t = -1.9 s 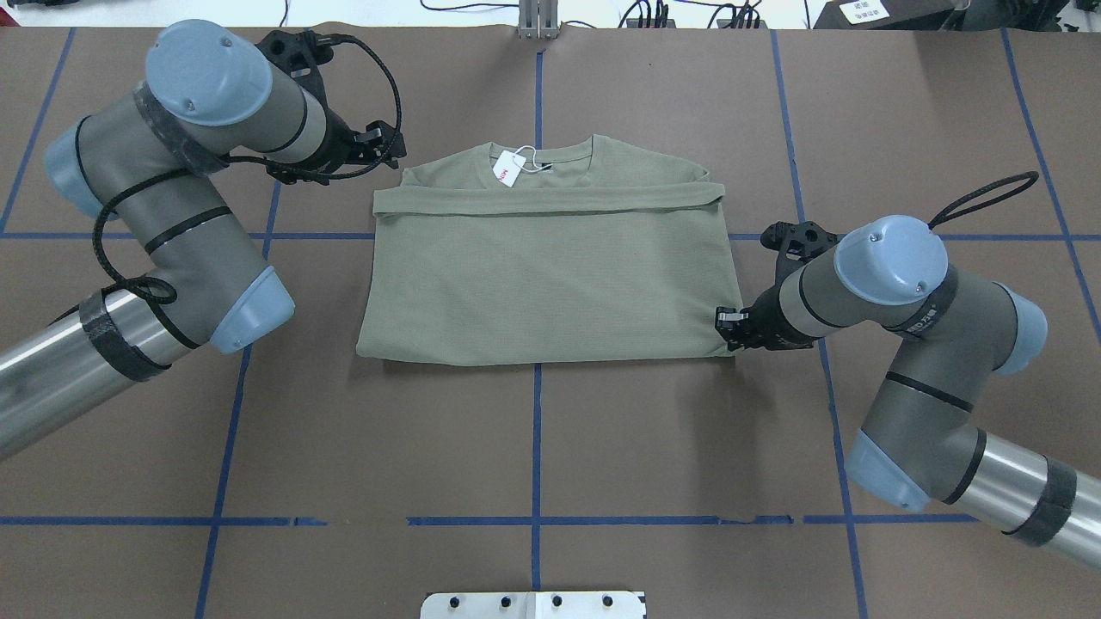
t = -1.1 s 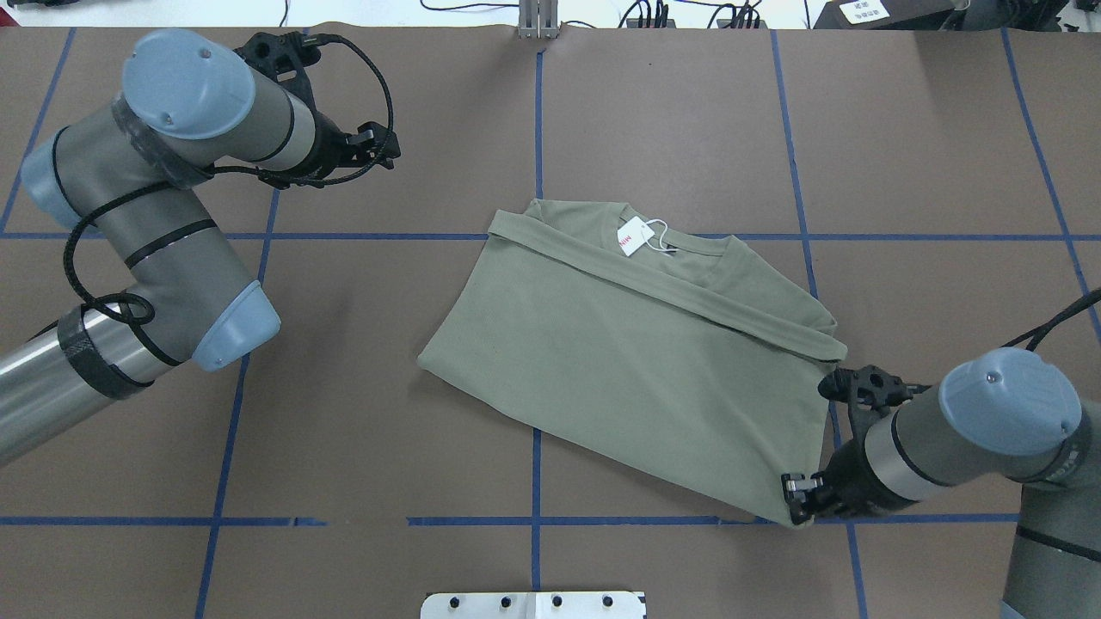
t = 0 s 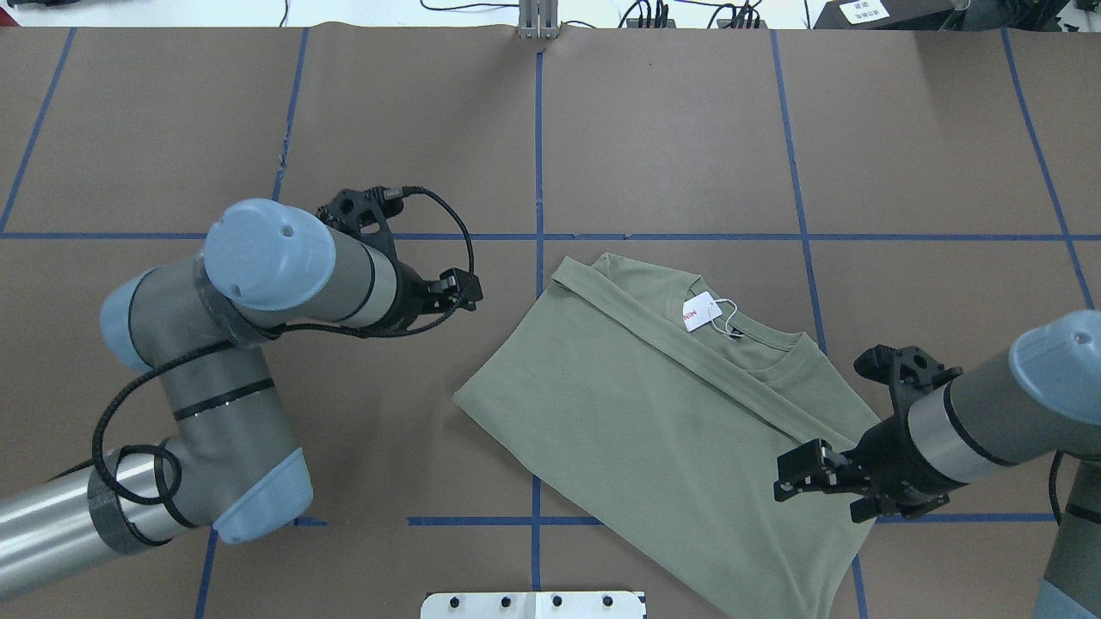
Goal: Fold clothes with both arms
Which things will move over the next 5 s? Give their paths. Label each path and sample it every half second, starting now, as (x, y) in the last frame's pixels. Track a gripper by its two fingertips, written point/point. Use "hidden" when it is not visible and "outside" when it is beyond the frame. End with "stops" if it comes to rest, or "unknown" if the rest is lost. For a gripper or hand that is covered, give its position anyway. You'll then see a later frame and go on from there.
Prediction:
olive green T-shirt: (685, 432) (685, 432) (685, 432) (685, 432) (642, 408) (597, 369) (568, 332) (568, 314) stops
robot's left gripper: (410, 329)/(473, 309) (451, 450)/(513, 426) (453, 437)/(506, 416) (478, 422)/(490, 417) (455, 343)/(457, 343) (420, 239)/(423, 238) (449, 174)/(451, 173) (468, 148)/(470, 148) (438, 136)/(478, 127) (383, 143)/(443, 135) (319, 185)/(387, 179)
robot's right gripper: (778, 492)/(848, 512) (787, 379)/(852, 408) (787, 369)/(852, 399) (789, 368)/(853, 397) (788, 363)/(853, 393) (779, 354)/(842, 383) (771, 341)/(834, 370) (769, 338)/(832, 367) (755, 324)/(817, 352) (727, 312)/(791, 331) (646, 327)/(714, 334)

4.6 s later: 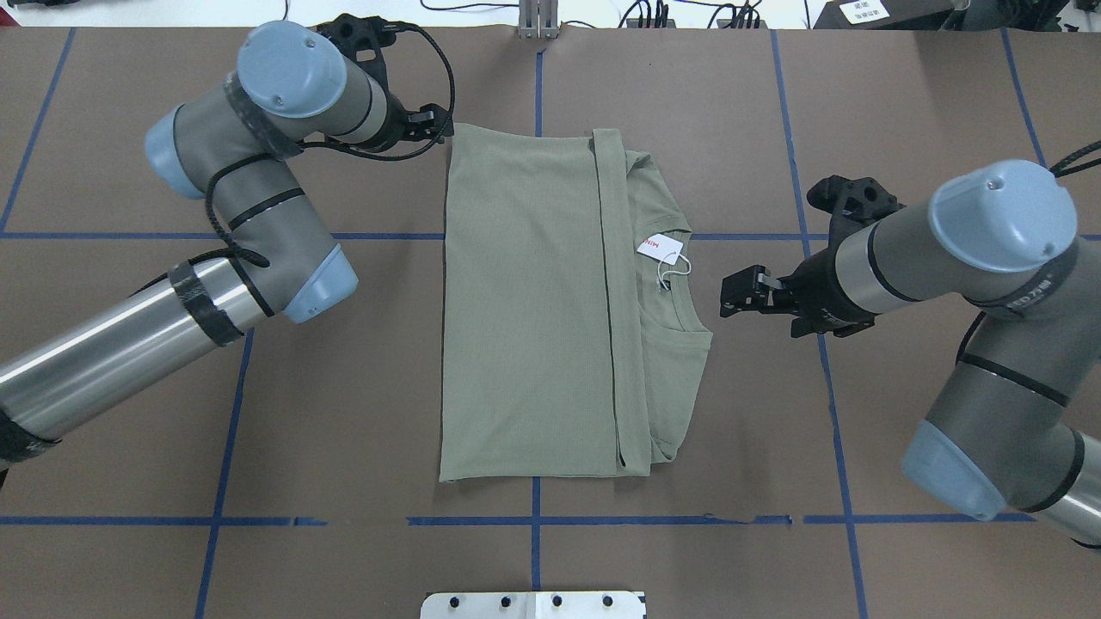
robot's left gripper: (375, 146)/(436, 139) (312, 190)/(381, 184) (286, 216)/(355, 210) (282, 221)/(351, 216) (286, 227)/(355, 221) (295, 238)/(363, 233) (294, 240)/(362, 235) (294, 240)/(363, 235) (295, 239)/(364, 235) (298, 238)/(366, 233) (304, 244)/(372, 240)
robot's right gripper: (720, 311)/(785, 329) (637, 333)/(705, 339) (597, 400)/(665, 393) (596, 433)/(661, 421) (612, 430)/(677, 416) (624, 424)/(688, 409) (619, 422)/(682, 406) (609, 421)/(672, 405) (616, 420)/(678, 404) (632, 409)/(695, 394) (663, 402)/(726, 387)

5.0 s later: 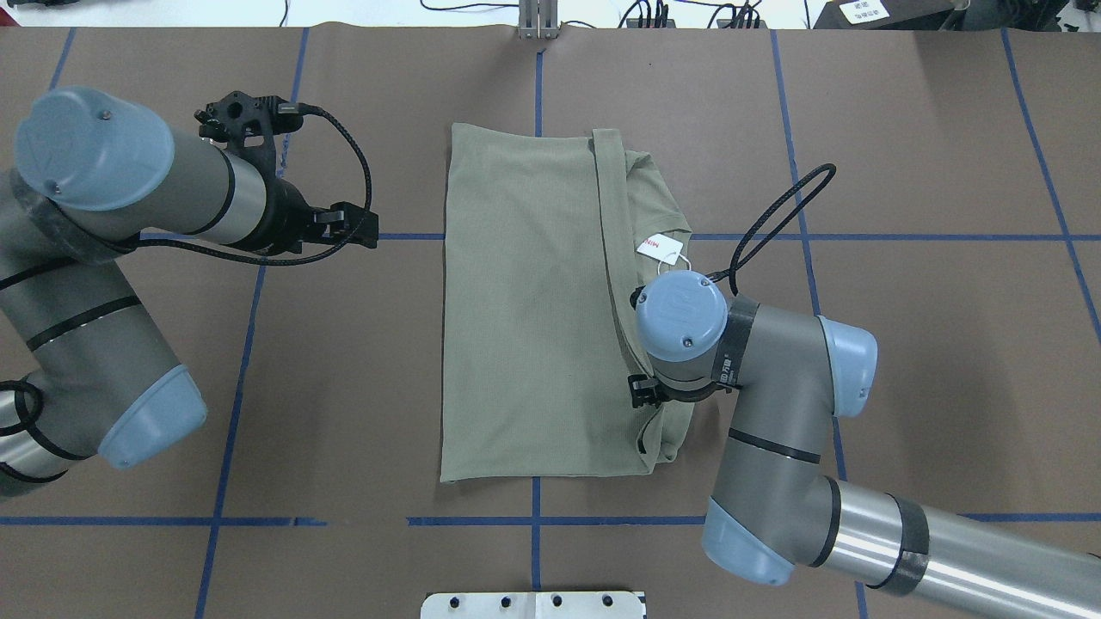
robot's right gripper: (662, 402)/(725, 387) (709, 407)/(774, 391) (687, 380)/(752, 364) (625, 344)/(687, 324) (612, 323)/(670, 301) (627, 308)/(684, 285) (641, 296)/(698, 273) (679, 276)/(735, 252) (651, 239)/(708, 215) (613, 217)/(667, 195) (617, 220)/(670, 197)

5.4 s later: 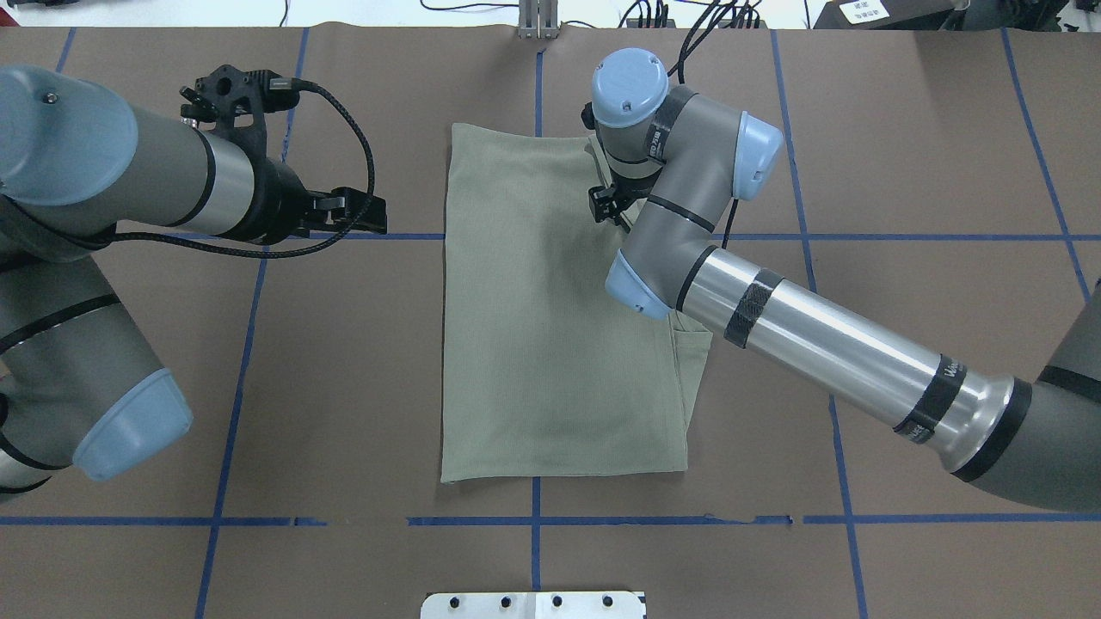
robot's left gripper: (312, 227)/(382, 224) (313, 227)/(383, 224) (314, 227)/(384, 225) (311, 225)/(380, 223) (305, 219)/(375, 217) (305, 218)/(375, 216) (304, 217)/(374, 215) (318, 248)/(387, 238) (385, 370)/(453, 347) (427, 441)/(488, 413) (435, 440)/(491, 413)
robot's right gripper: (619, 220)/(673, 197) (650, 207)/(703, 182) (666, 197)/(718, 172) (632, 186)/(686, 162) (601, 181)/(653, 157) (623, 157)/(675, 133) (662, 118)/(716, 96) (666, 154)/(722, 137) (697, 254)/(760, 250) (708, 320)/(775, 327) (708, 328)/(776, 336)

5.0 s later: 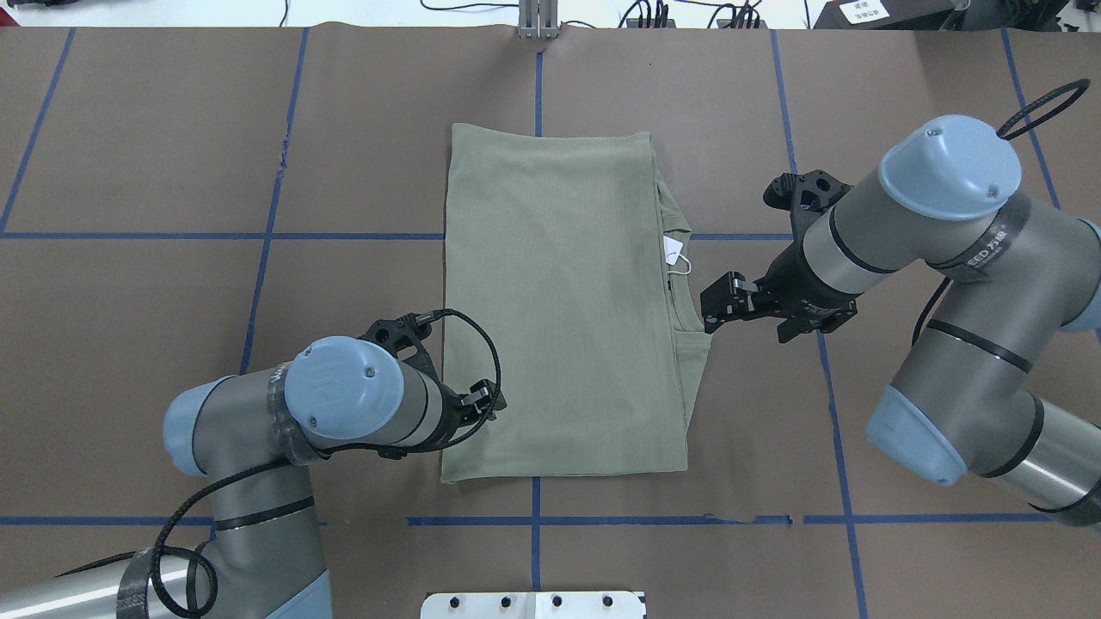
robot's left gripper: (435, 439)/(491, 413) (442, 475)/(495, 451) (449, 479)/(493, 458) (438, 474)/(483, 453) (445, 475)/(478, 459) (465, 468)/(467, 467) stops
robot's right gripper: (708, 328)/(776, 336) (706, 331)/(773, 340) (705, 331)/(773, 340) (705, 331)/(772, 340) (706, 331)/(773, 340) (707, 331)/(774, 340) (677, 366)/(745, 382) (634, 431)/(695, 467) (613, 452)/(669, 492) (611, 439)/(666, 480) (617, 433)/(671, 473)

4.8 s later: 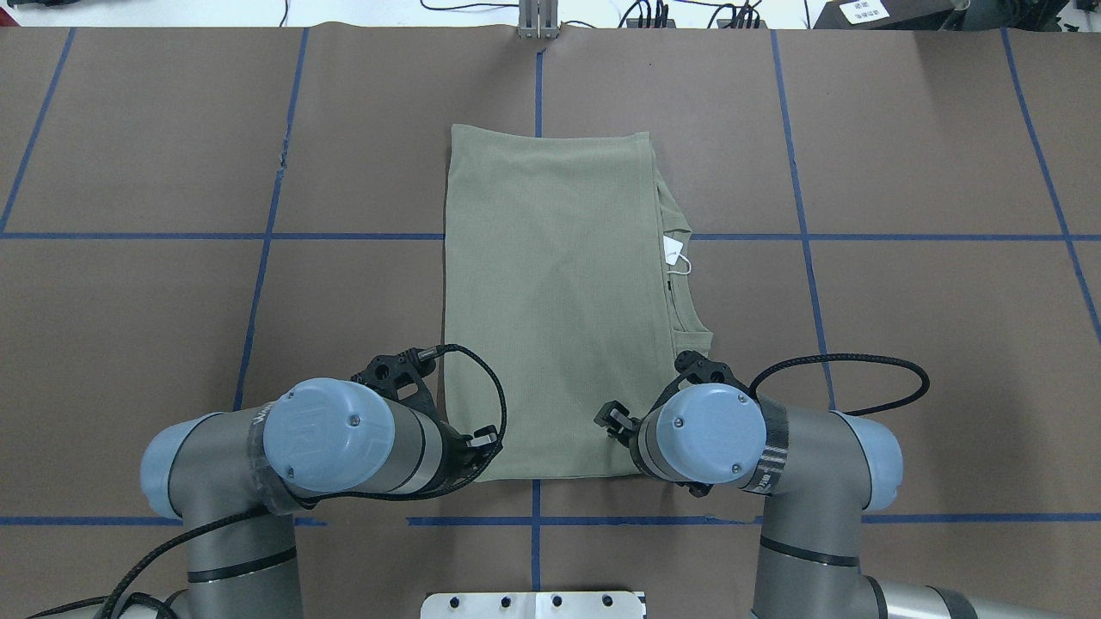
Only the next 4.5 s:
olive green T-shirt: (568, 308) (568, 308) (568, 308) (568, 308) (563, 317) (549, 375) (544, 390) (549, 363) (550, 337) (547, 326)
robot's left gripper: (472, 467)/(475, 465) (473, 468)/(476, 467) (473, 468)/(476, 467) (474, 469)/(476, 468) (470, 478)/(473, 477) (458, 542)/(461, 541) (453, 568)/(456, 567) (451, 457)/(454, 456) (456, 341)/(458, 340) (449, 276)/(451, 274)
robot's right gripper: (616, 433)/(670, 473) (617, 435)/(671, 474) (622, 444)/(655, 468) (626, 454)/(628, 456) (630, 455)/(632, 456) (633, 509)/(635, 510) (628, 518)/(631, 520) (611, 415)/(613, 417) (598, 313)/(601, 314) (594, 269)/(596, 270)

